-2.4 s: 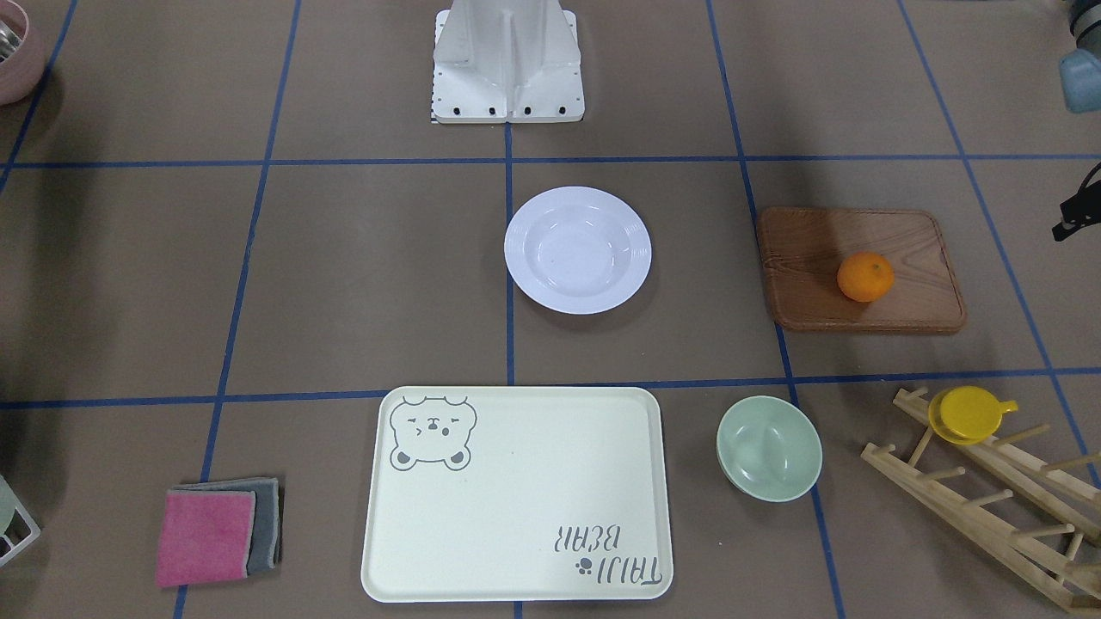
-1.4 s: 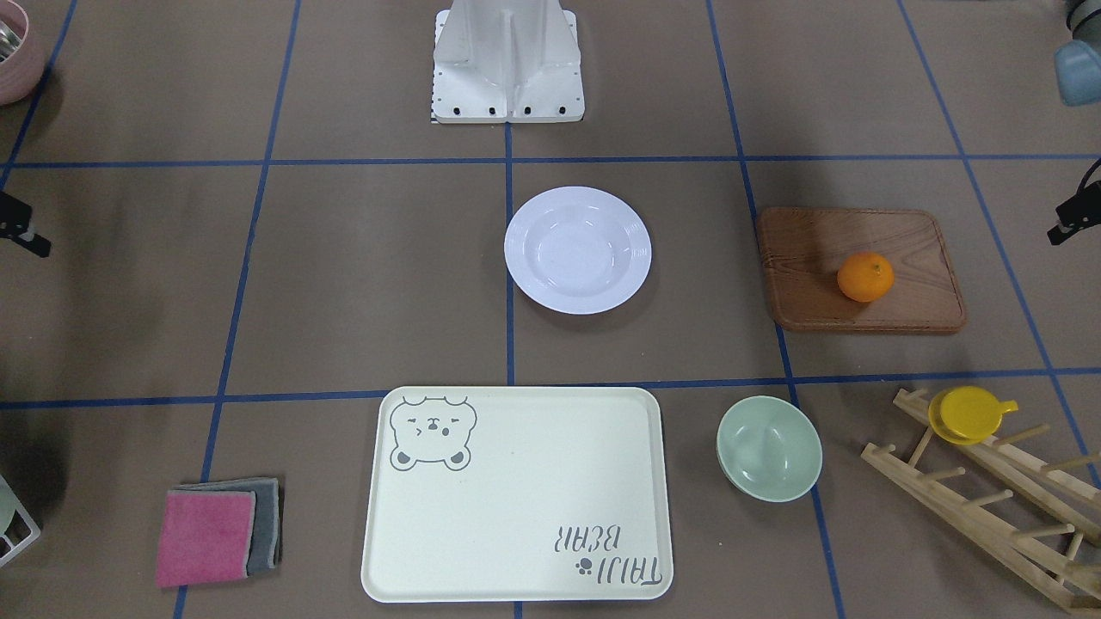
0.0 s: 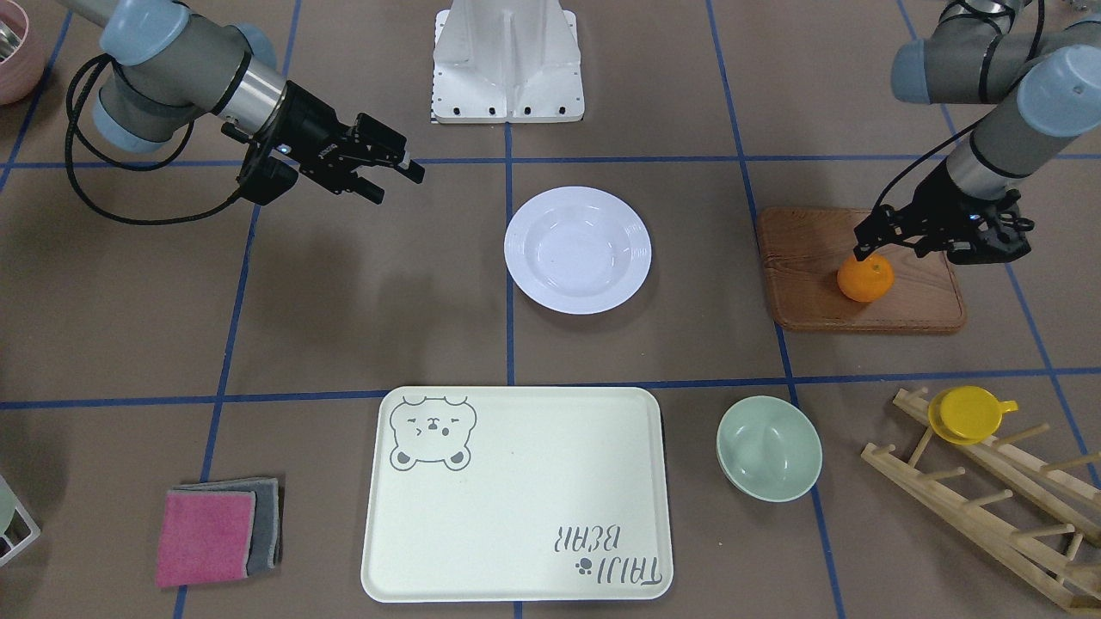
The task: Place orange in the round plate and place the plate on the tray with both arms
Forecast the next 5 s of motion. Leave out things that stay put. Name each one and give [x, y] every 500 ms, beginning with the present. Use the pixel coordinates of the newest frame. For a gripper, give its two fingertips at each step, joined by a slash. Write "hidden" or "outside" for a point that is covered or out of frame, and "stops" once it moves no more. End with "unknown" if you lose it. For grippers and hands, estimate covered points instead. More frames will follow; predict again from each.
orange: [865, 277] [862, 277] [859, 278] [844, 279] [795, 278] [698, 269] [639, 255] [605, 248] [599, 253] stops
robot's left gripper: [905, 255]/[850, 259] [900, 260]/[845, 263] [894, 271]/[841, 276] [868, 280]/[822, 285] [814, 282]/[771, 289] [709, 267]/[666, 275] [642, 249]/[600, 257] [634, 245]/[586, 254] [640, 245]/[588, 254] [652, 252]/[599, 260] [678, 254]/[624, 261]
robot's right gripper: [429, 174]/[392, 195] [437, 173]/[400, 195] [439, 171]/[402, 193] [455, 165]/[418, 188] [492, 163]/[458, 190] [507, 203]/[472, 227] [520, 232]/[484, 252] [529, 229]/[492, 249] [538, 221]/[501, 241] [546, 220]/[513, 241] [550, 219]/[528, 234]

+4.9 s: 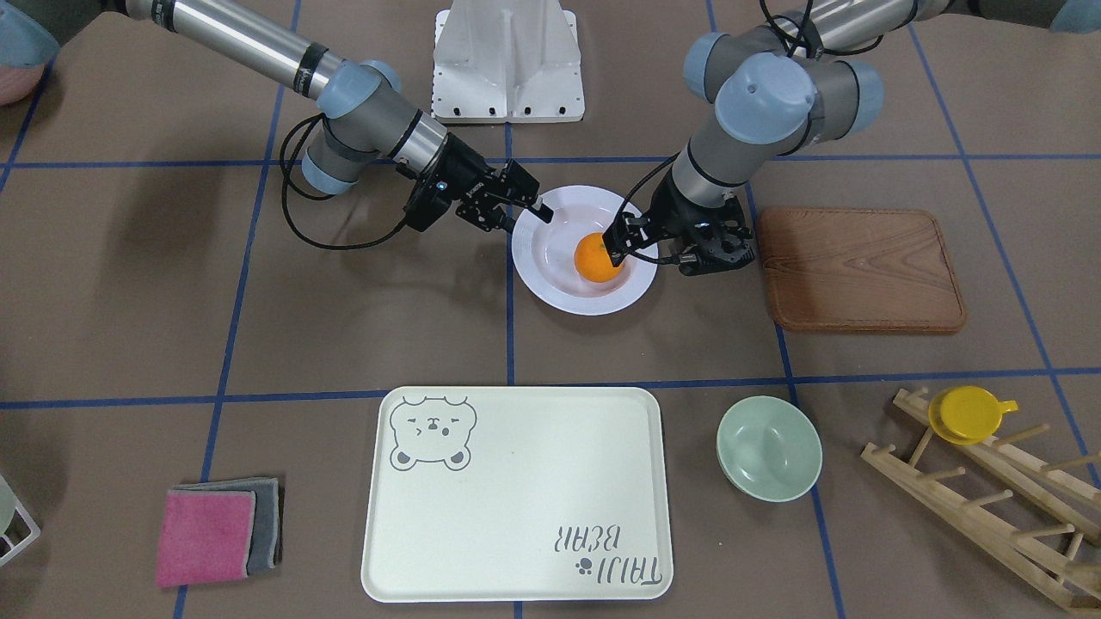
orange: [599, 258] [615, 259] [623, 260] [602, 318] [571, 399] [539, 480] stops
white round plate: [585, 249] [597, 249] [602, 248] [583, 303] [554, 382] [525, 460] [519, 471] stops
robot's left gripper: [671, 254]/[617, 261] [688, 256]/[633, 262] [717, 255]/[662, 259] [783, 262]/[726, 260] [898, 275]/[836, 265] [924, 278]/[861, 267] [927, 279]/[864, 268] [950, 281]/[885, 269] [1049, 260]/[981, 248] outside/[1046, 226] outside/[1054, 219]
robot's right gripper: [550, 215]/[521, 235] [545, 226]/[541, 229] [548, 222]/[547, 223] [547, 232]/[546, 233] [522, 339]/[521, 340] [494, 401]/[493, 401] [495, 396]/[482, 392] [409, 321]/[345, 328] [251, 305]/[172, 319] [48, 316]/outside outside

